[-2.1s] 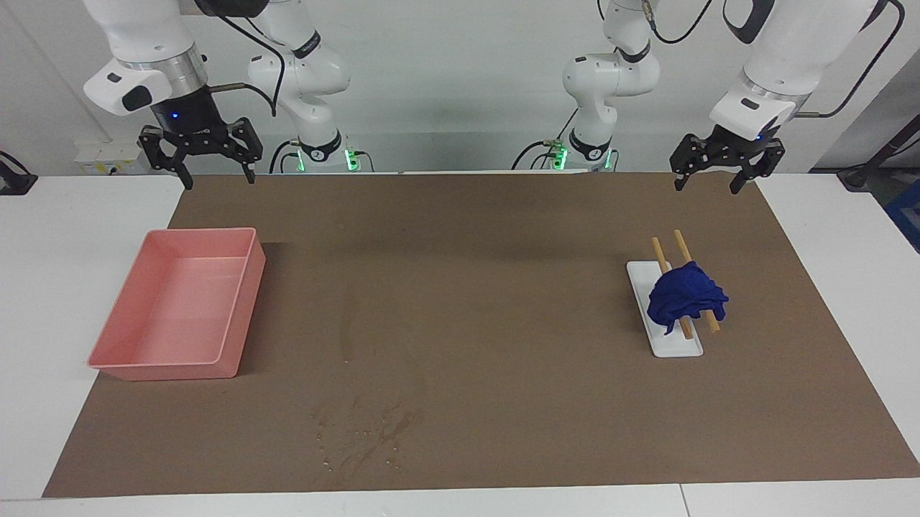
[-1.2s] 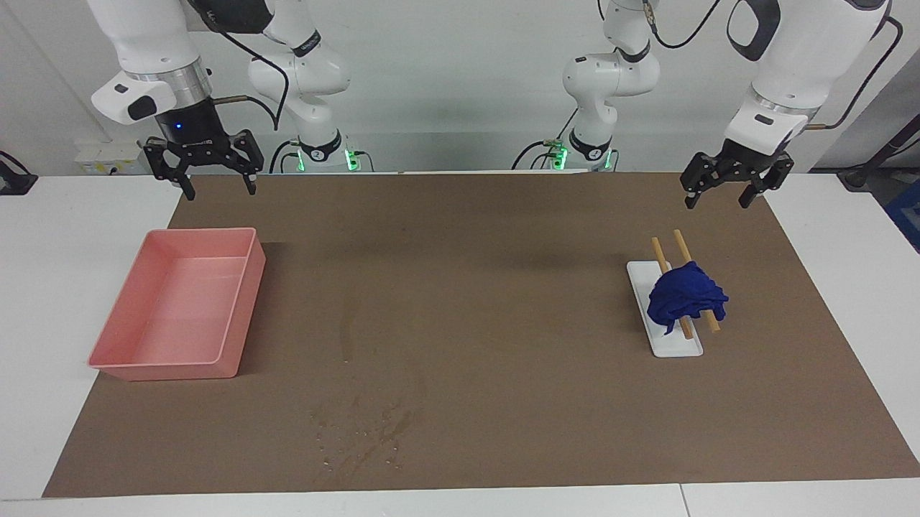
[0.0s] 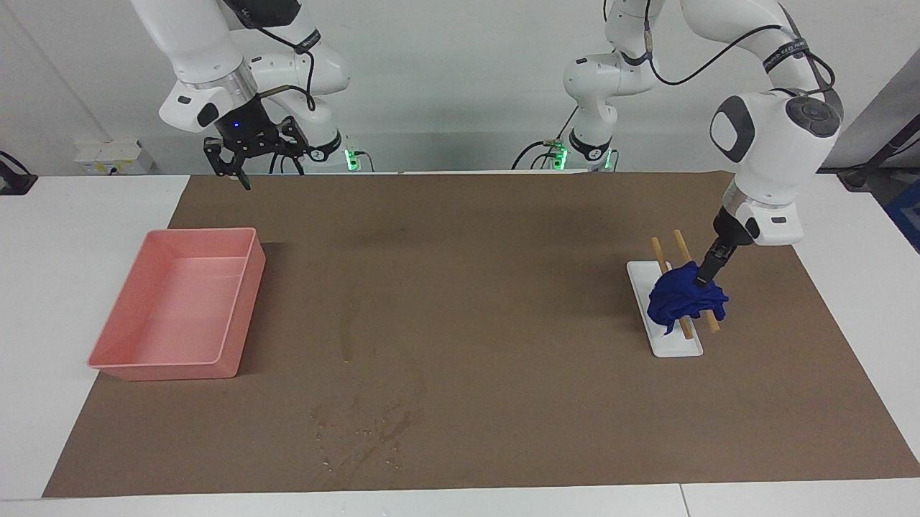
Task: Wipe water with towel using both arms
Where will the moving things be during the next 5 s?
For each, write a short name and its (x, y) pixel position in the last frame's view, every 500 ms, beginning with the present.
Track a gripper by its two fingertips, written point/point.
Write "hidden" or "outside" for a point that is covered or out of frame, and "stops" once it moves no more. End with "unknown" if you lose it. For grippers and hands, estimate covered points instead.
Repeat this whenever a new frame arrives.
dark blue towel: (686, 296) (686, 296) (686, 296) (686, 296) (672, 282) (582, 227) (508, 235) (496, 229) (485, 224) (483, 227) (483, 234)
robot's left gripper: (702, 285)/(719, 259) (707, 300)/(715, 273) (709, 304)/(713, 289) (711, 297)/(713, 292) (704, 259)/(704, 255) (602, 196)/(604, 194) (517, 202)/(520, 201) (499, 201)/(502, 200) (487, 195)/(491, 194) stops
robot's right gripper: (252, 186)/(301, 173) (285, 206)/(327, 198) (335, 232)/(370, 234) (363, 245)/(392, 253) (405, 236)/(427, 253) (457, 229)/(466, 253) (479, 216)/(486, 242) (484, 200)/(494, 227) (467, 208)/(475, 236) (482, 206)/(489, 233) (486, 211)/(492, 230)

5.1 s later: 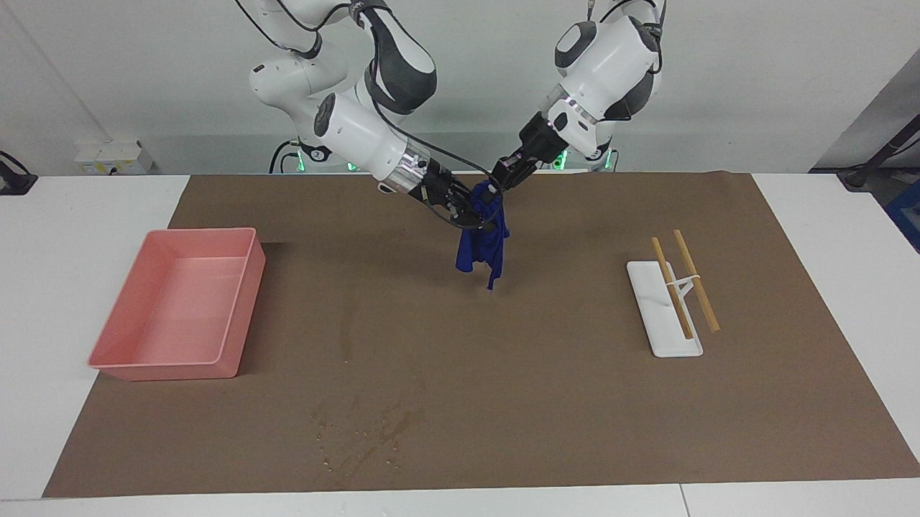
dark blue towel: (483, 236) (471, 241) (446, 250) (386, 275) (378, 298) (371, 317) (366, 345) (364, 352) (364, 352) (362, 348) (327, 316)
robot's left gripper: (485, 201)/(488, 201) (483, 202)/(489, 201) (518, 202)/(545, 202) (610, 190)/(653, 188) (694, 171)/(743, 175) (703, 161)/(754, 165) (698, 160)/(748, 164) (689, 159)/(739, 163) (684, 158)/(733, 163) stops
robot's right gripper: (487, 215)/(492, 228) (486, 223)/(488, 226) (455, 232)/(458, 234) (379, 262)/(385, 262) (353, 312)/(358, 311) (350, 335)/(356, 333) (340, 370)/(346, 368) (339, 375)/(345, 373) (339, 375)/(345, 373) (334, 362)/(340, 359) (280, 281)/(287, 278)

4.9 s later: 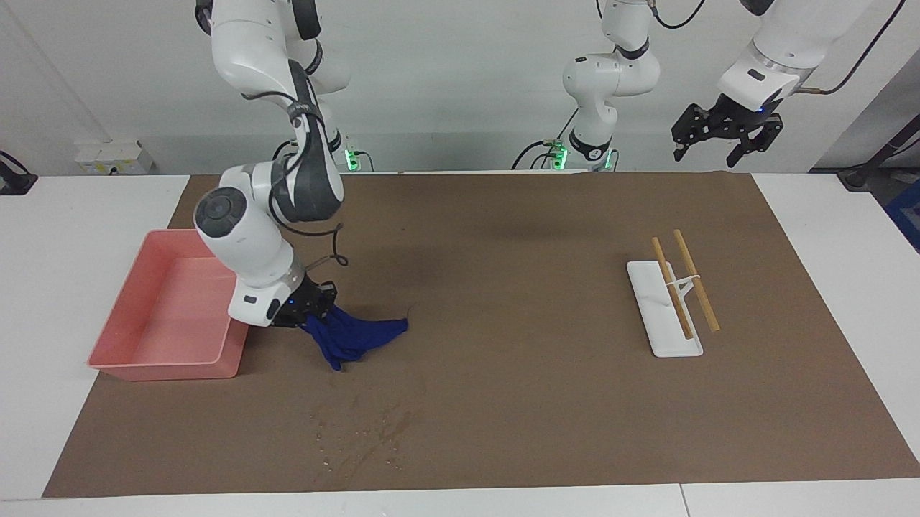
dark blue towel: (349, 335) (223, 230) (174, 244) (178, 280) (181, 302) stops
robot's right gripper: (295, 297)/(301, 294) (195, 211)/(203, 207) (126, 235)/(134, 232) (135, 259)/(146, 255) (112, 265)/(161, 245) (116, 260)/(168, 241) (121, 252)/(171, 234) (134, 245)/(185, 228) (135, 243)/(187, 227) (178, 218)/(231, 206) (196, 201)/(247, 191)

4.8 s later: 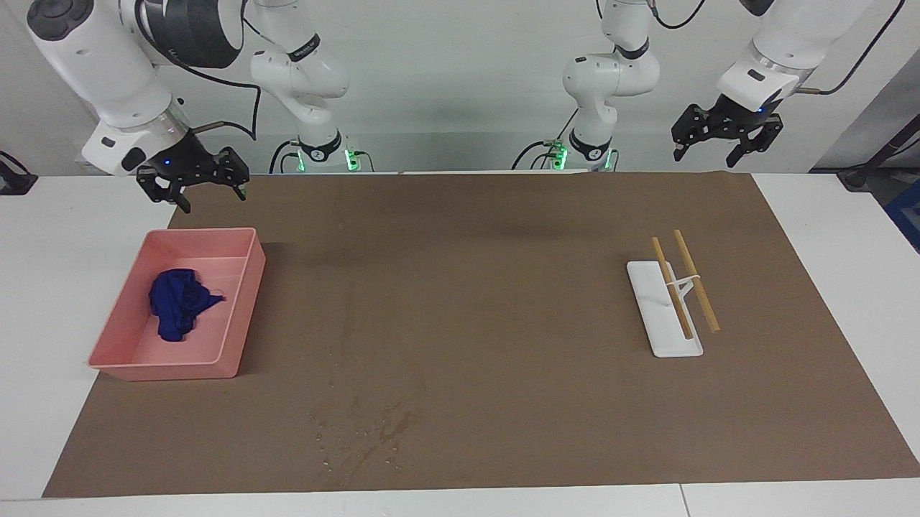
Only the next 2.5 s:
robot's right gripper: (190, 208)/(242, 197) (215, 193)/(266, 185) (224, 190)/(274, 182) stops

